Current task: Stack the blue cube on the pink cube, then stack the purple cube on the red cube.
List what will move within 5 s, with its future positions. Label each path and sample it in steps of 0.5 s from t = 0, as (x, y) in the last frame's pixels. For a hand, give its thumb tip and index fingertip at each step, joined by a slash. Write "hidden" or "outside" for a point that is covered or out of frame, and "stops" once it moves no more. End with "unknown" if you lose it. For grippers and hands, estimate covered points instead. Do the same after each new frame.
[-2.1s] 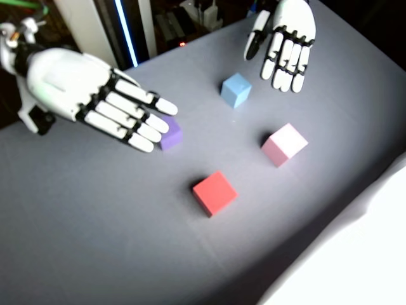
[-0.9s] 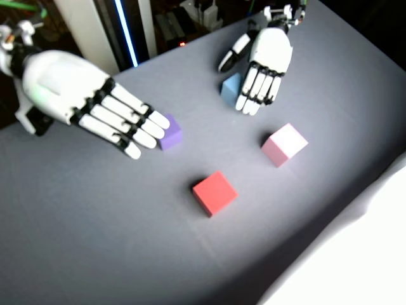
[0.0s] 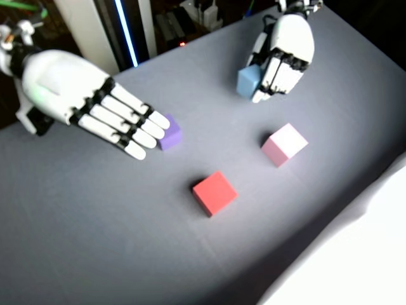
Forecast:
blue cube: (251, 81) (279, 101) (292, 119) (295, 126) (296, 129) stops
purple cube: (167, 132) (167, 132) (167, 132) (167, 132) (167, 132) (167, 132) (167, 132) (167, 132) (170, 129) (190, 132) (214, 164)
left robot hand: (129, 105)/(168, 126) (130, 104)/(166, 128) (134, 104)/(168, 129) (136, 104)/(169, 129) (136, 105)/(169, 128) (136, 104)/(169, 127) (136, 107)/(171, 124) (148, 122)/(184, 132) (159, 124)/(185, 140) (179, 127)/(209, 145) (203, 156)/(234, 175)
right robot hand: (247, 69)/(254, 101) (272, 85)/(286, 122) (280, 107)/(300, 140) (282, 117)/(304, 147) (278, 116)/(310, 148) (272, 112)/(317, 147) (272, 83)/(328, 108) (270, 51)/(311, 60) (268, 54)/(307, 63) (262, 51)/(300, 63) (258, 55)/(295, 69)

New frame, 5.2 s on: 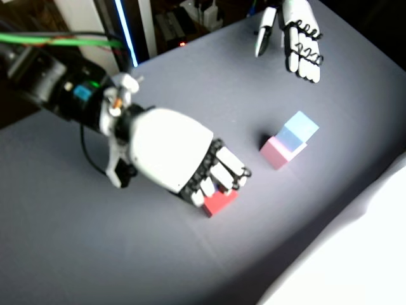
purple cube: (221, 174) (223, 177) (237, 167) (250, 156) (253, 154) (253, 154) (254, 154) hidden hidden hidden hidden
red cube: (214, 193) hidden hidden (215, 197) (215, 197) (215, 197) (220, 196) (227, 189) (210, 185) (205, 184) (205, 183)
left robot hand: (210, 165)/(242, 184) (211, 169)/(240, 198) (212, 168)/(253, 198) (214, 167)/(266, 198) (219, 160)/(271, 186) (232, 153)/(273, 173) (241, 149)/(284, 173) (244, 148)/(287, 165) (243, 145)/(271, 162) (240, 142)/(265, 159) (236, 138)/(263, 155)

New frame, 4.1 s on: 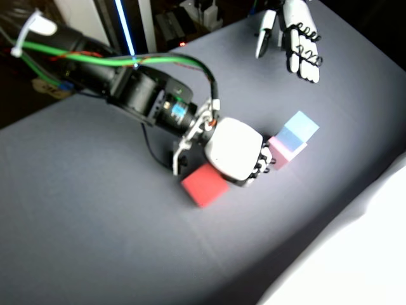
purple cube: hidden hidden hidden hidden hidden (214, 162) (208, 166) (205, 172) (205, 174) (207, 175) (208, 176)
left robot hand: (243, 145)/(267, 161) (239, 141)/(265, 158) (236, 138)/(262, 155) (232, 134)/(259, 151) (214, 144)/(242, 170) (201, 152)/(229, 184) (195, 157)/(223, 189) (193, 162)/(220, 195) (194, 159)/(224, 195) (196, 155)/(231, 193) (198, 151)/(238, 192)

